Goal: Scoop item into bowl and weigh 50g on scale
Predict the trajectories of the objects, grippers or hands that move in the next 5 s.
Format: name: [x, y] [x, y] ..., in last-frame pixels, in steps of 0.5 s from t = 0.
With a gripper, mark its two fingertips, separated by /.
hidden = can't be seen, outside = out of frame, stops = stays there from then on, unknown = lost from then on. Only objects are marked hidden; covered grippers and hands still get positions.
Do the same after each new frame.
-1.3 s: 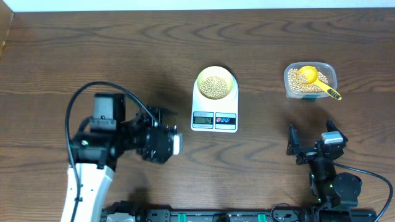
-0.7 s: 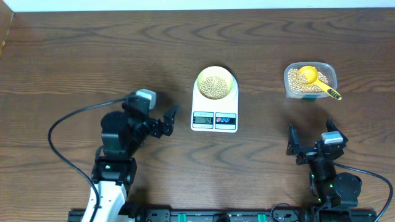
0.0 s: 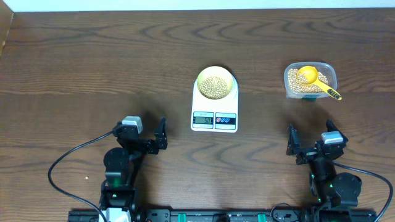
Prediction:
robot's left gripper: [135, 116]/[163, 119] [125, 130]/[153, 128] [113, 127]/[143, 124] [114, 126]/[145, 124] stops

